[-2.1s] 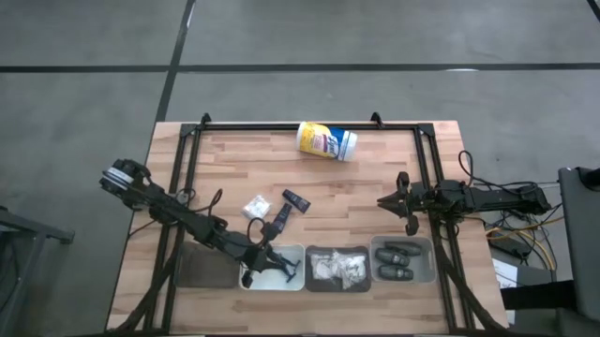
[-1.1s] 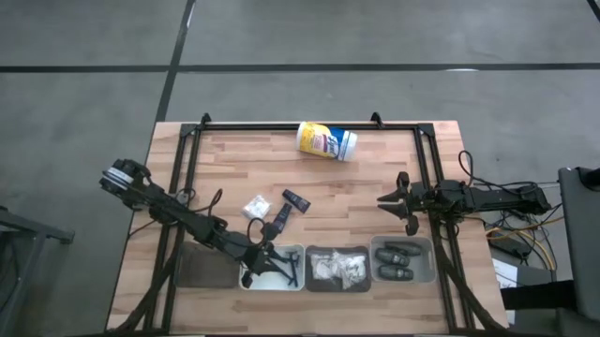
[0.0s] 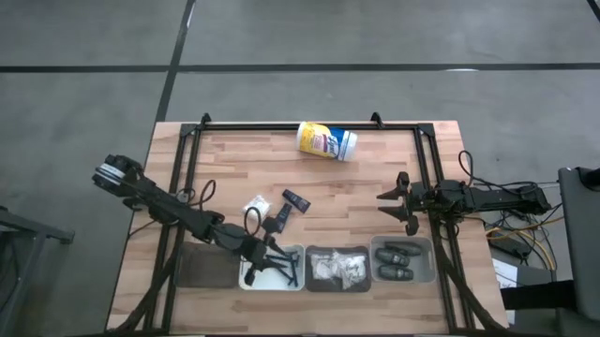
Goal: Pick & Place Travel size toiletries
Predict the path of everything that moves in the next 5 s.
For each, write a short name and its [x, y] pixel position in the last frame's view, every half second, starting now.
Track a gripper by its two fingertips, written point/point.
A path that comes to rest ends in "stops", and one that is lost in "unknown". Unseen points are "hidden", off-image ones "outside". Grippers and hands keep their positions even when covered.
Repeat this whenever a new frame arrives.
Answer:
robot's left gripper: [291, 256]/[288, 265] [296, 240]/[294, 249] [300, 222]/[299, 230] [301, 213]/[300, 221] [297, 212]/[296, 220] [292, 203]/[292, 210] [287, 199]/[290, 207] [283, 197]/[288, 207] [275, 194]/[282, 203] [277, 199]/[284, 209] [285, 205]/[291, 214]

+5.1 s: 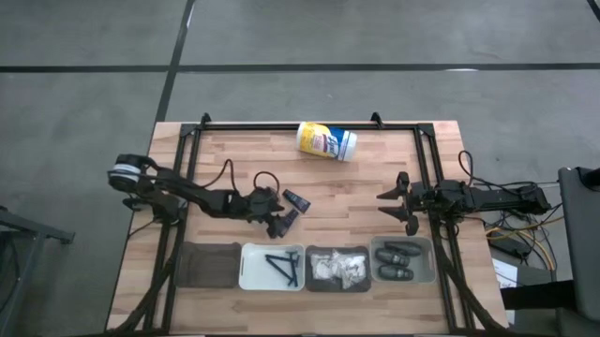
dark blue tube: [287, 222] [289, 219] [290, 218] [290, 217] [288, 213] [286, 215] [291, 222] [286, 231] [281, 239] [272, 249] [250, 262]
robot's left gripper: [286, 208]/[291, 218] [289, 212]/[294, 222] [292, 212]/[296, 222] [292, 214]/[294, 220] [294, 206]/[296, 213] [293, 206]/[295, 213] [294, 214]/[295, 222] [293, 226]/[294, 235] [290, 235]/[290, 243] [277, 240]/[274, 249] [258, 257]/[253, 266]

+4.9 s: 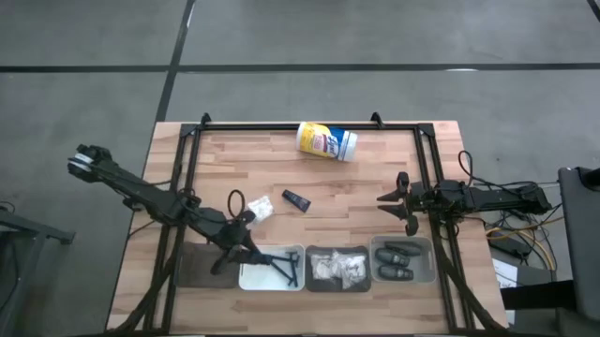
dark blue tube: [254, 258] [235, 277] [224, 277] [214, 264] [210, 254] [215, 252] stops
robot's left gripper: [260, 253]/[256, 262] [242, 274]/[237, 282] [229, 276]/[225, 284] [218, 262]/[215, 269] [213, 252]/[212, 259] [218, 249]/[217, 256] [221, 243]/[220, 256] [226, 234]/[225, 249] [245, 218]/[246, 233] [252, 199]/[257, 212] [263, 202]/[268, 214]

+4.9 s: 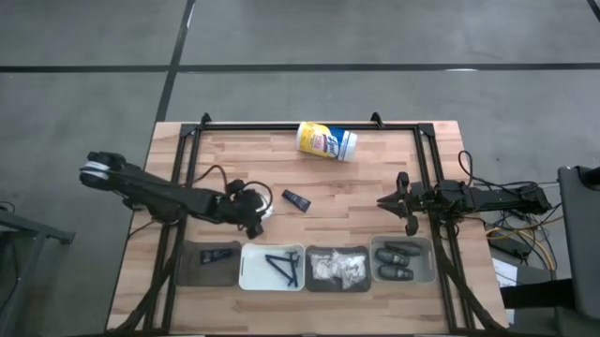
clear bag of white cotton balls: [260, 209] [260, 208] [261, 207] [264, 205] [278, 200] [296, 205] [304, 227] [316, 248] [323, 255] [324, 259] [323, 264]
robot's left gripper: [261, 199]/[267, 211] [263, 202]/[268, 214] [263, 202]/[267, 212] [265, 205]/[266, 206] [278, 195]/[278, 195] [295, 201]/[296, 201] [301, 221]/[301, 221] [315, 247]/[315, 247] [324, 253]/[324, 254] [322, 258]/[322, 258] [323, 256]/[322, 260]

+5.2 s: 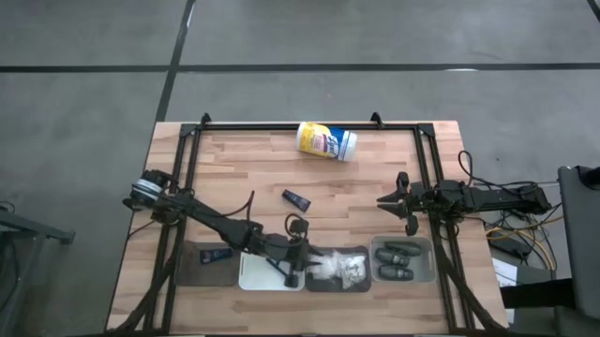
robot's left gripper: [323, 254]/[323, 261] [325, 249]/[324, 260] [318, 236]/[317, 248] [310, 217]/[310, 228] [293, 206]/[294, 217] [283, 199]/[284, 210] [287, 185]/[289, 195] [295, 194]/[293, 204] [301, 184]/[299, 198] [299, 188]/[295, 204] [294, 196]/[291, 208]

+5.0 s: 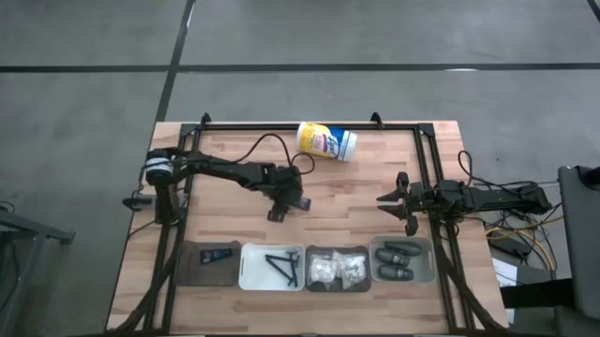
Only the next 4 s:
dark blue tube: [296, 201] [296, 203] [288, 197] [278, 190] [264, 183] [262, 186] [260, 203] [253, 229] [238, 245]
robot's left gripper: [294, 196]/[291, 208] [292, 199]/[290, 206] [288, 196]/[287, 203] [274, 184]/[273, 193] [258, 177]/[258, 186] [257, 178]/[257, 186] [258, 197]/[257, 206] [252, 225]/[250, 234] [233, 249]/[231, 257]

